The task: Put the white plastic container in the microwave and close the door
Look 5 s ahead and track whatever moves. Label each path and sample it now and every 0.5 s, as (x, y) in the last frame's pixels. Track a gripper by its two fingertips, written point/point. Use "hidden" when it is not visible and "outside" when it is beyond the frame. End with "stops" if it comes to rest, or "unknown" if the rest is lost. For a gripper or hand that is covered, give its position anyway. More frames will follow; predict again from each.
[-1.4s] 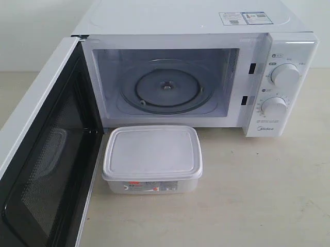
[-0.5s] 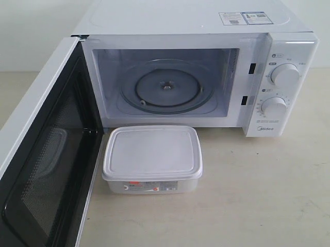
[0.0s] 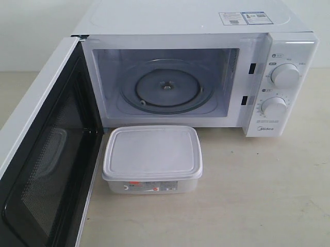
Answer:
robot's right gripper: outside outside outside outside (249, 57)/(249, 57) (244, 52)/(244, 52) (266, 85)/(266, 85) (287, 50)/(287, 50) (295, 47)/(295, 47) (237, 133)/(237, 133) (186, 80)/(186, 80)

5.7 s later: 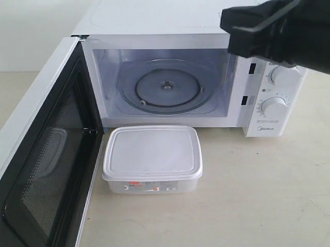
white plastic container: (153, 159) (153, 159) (153, 159) (153, 159) (153, 159) (153, 159) (153, 156) (155, 150) (170, 151) (183, 155) (177, 127)
robot's right gripper: (226, 13)/(226, 13) (252, 98)/(252, 98) (209, 154)/(209, 154) (154, 177)/(158, 195) (143, 164)/(147, 191) (152, 164)/(155, 191) (160, 162)/(163, 186) (161, 166)/(161, 167) (191, 169)/(191, 171) (212, 180)/(213, 182) (194, 141)/(195, 143)

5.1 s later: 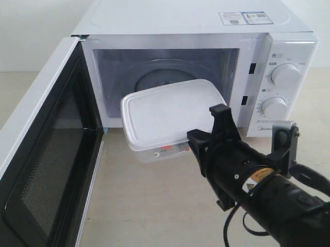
white plastic container: (175, 120) (170, 91) (169, 91) (168, 93) (169, 91) (169, 91) (169, 91) (169, 91) (169, 90) (167, 87) (168, 82)
robot's right gripper: (192, 134)/(192, 136) (183, 99)/(183, 101) (172, 93)/(172, 95) (173, 77)/(177, 103) (178, 71)/(181, 91) (173, 69)/(177, 88) (178, 83)/(183, 101) (169, 118)/(169, 118) (169, 112)/(169, 112) (152, 99)/(152, 99) (156, 93)/(156, 93)

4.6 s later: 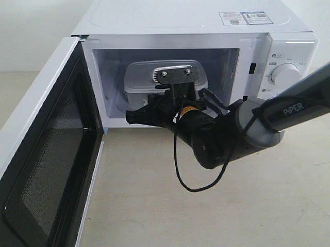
robot's right gripper: (150, 97)/(150, 97) (157, 92)/(157, 92) (156, 89)/(156, 89) (184, 135)/(184, 135) (207, 228)/(207, 228) (246, 239)/(246, 239) outside outside outside outside outside

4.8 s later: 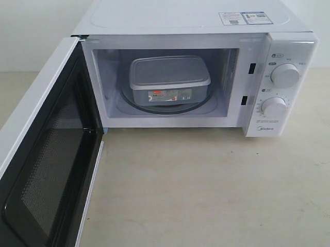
white microwave door: (51, 157) (51, 157) (60, 157) (112, 146) (170, 98) (170, 94) (170, 97) stops
robot's left gripper: outside outside (10, 132)/(12, 132) (61, 117)/(62, 116) (62, 115)/(63, 115) (62, 115)/(63, 115) (62, 107)/(64, 107) (59, 88)/(60, 88) (54, 76)/(56, 75) stops

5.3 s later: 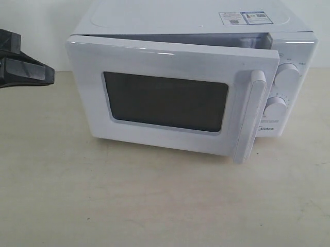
white microwave door: (170, 97) (170, 97) (170, 97) (170, 95) (169, 92) (168, 89) (167, 87) stops
robot's right gripper: outside (314, 19)/(314, 19) (277, 66)/(277, 66) (273, 67)/(273, 67) (278, 62)/(278, 62) (271, 44)/(271, 44) (266, 43)/(266, 43) (316, 81)/(316, 81) outside outside outside

